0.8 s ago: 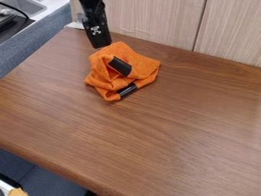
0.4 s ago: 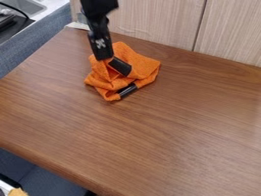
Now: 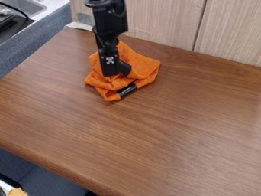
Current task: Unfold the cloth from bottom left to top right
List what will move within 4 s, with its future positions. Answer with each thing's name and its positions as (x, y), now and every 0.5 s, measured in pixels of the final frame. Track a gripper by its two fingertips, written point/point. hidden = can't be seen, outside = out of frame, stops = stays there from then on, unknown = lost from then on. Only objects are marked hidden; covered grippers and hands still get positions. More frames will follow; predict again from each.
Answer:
orange cloth with black tape: (122, 70) (122, 70) (117, 74) (104, 67) (86, 69) (76, 72) stops
black robot gripper: (111, 75)/(110, 60) (112, 74)/(111, 67) (103, 61)/(102, 57) (81, 39)/(81, 36) (57, 45)/(58, 42) (46, 57)/(48, 53) (46, 61)/(48, 56) (45, 54)/(49, 46) (41, 36)/(46, 27)

